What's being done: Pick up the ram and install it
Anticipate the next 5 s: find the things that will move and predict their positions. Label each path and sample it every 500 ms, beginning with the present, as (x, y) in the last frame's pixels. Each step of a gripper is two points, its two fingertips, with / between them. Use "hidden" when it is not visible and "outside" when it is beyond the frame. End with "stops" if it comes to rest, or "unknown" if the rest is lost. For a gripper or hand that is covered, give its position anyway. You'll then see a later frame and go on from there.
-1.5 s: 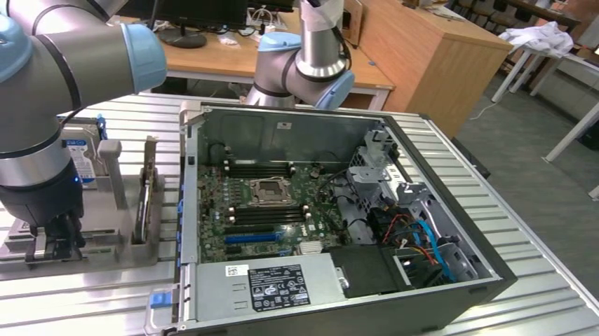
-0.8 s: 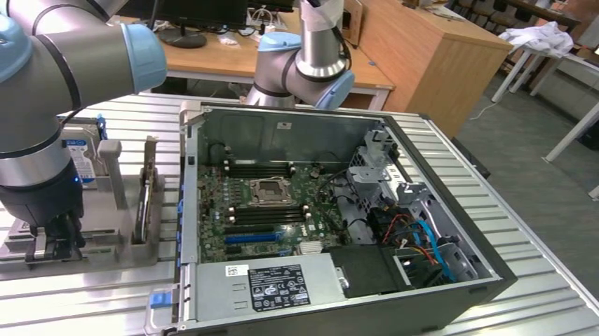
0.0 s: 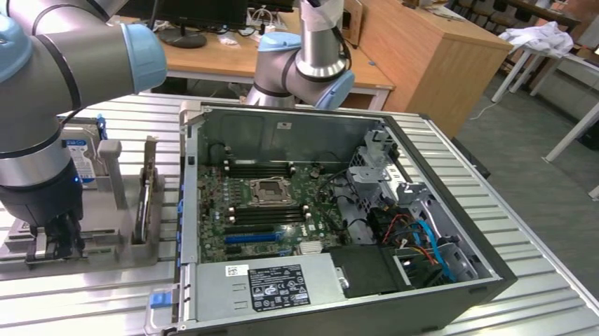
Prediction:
green RAM stick: (61, 255) (61, 255) (61, 255) (61, 255) (61, 255) (60, 253) (59, 251) (57, 249) (56, 246) (53, 237) (49, 227)
gripper: (76, 251)/(75, 256) (76, 251)/(75, 256) (76, 251)/(75, 256) (75, 253)/(75, 254) (75, 253)/(75, 254) (75, 253)/(75, 254) (75, 251)/(74, 252) (73, 246)/(73, 247) (71, 240)/(71, 241) (68, 232)/(68, 233) (64, 222)/(64, 223)

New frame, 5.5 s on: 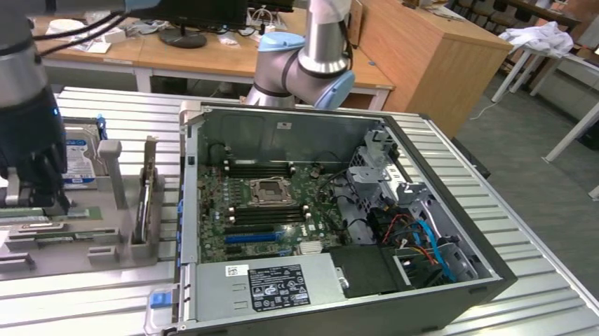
green RAM stick: (46, 216) (41, 202) (36, 187) (31, 173) (24, 158) (17, 143) (13, 133) (12, 132) (14, 132) (29, 132) (44, 132)
gripper: (60, 212)/(60, 212) (56, 200)/(55, 201) (49, 182)/(48, 183) (43, 168)/(43, 169) (37, 153)/(37, 154) (31, 136)/(30, 137) (27, 125)/(27, 126) (27, 125)/(27, 126) (29, 125)/(28, 126) (43, 125)/(43, 126) (62, 126)/(61, 127)

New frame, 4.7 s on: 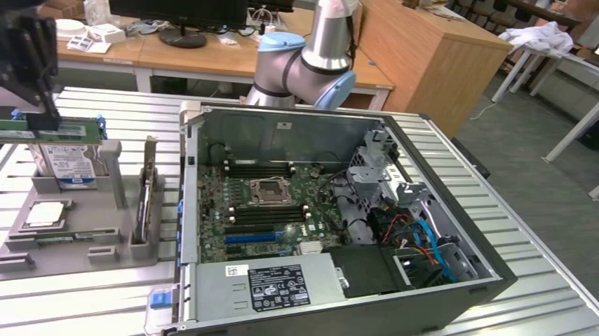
green RAM stick: (35, 132) (51, 132) (68, 133) (85, 133) (103, 133) (124, 133) (143, 133) (163, 133) (182, 133) (199, 134) (213, 134)
gripper: (50, 126)/(50, 127) (69, 126)/(69, 127) (89, 127)/(89, 128) (110, 127)/(110, 128) (131, 128)/(131, 128) (150, 128)/(150, 128) (168, 128)/(168, 129) (186, 128)/(186, 129) (204, 129)/(204, 129) (220, 129)/(220, 130) (234, 129)/(234, 130)

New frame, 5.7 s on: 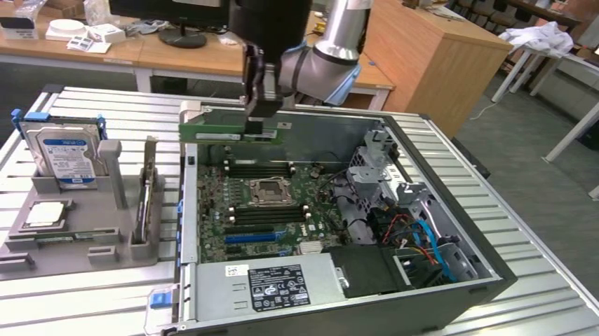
green RAM stick: (232, 134) (241, 135) (250, 136) (258, 137) (267, 138) (270, 140) (270, 142) (275, 143) (283, 144) stops
gripper: (252, 130)/(252, 131) (267, 130)/(267, 131) (282, 131)/(282, 132) (290, 131)/(290, 132) (290, 132)/(290, 132) (288, 136)/(289, 137) (288, 138)/(288, 139) (294, 139)/(294, 139) (302, 139)/(302, 140) stops

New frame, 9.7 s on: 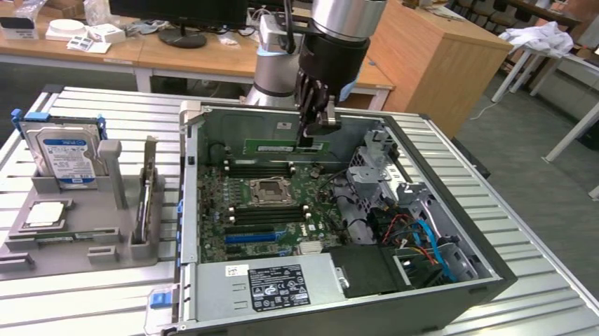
green RAM stick: (285, 147) (285, 151) (284, 154) (284, 158) (283, 161) (282, 163) stops
gripper: (303, 143)/(303, 144) (302, 145)/(303, 145) (301, 149)/(301, 150) (300, 153)/(300, 154) (299, 157)/(299, 157) stops

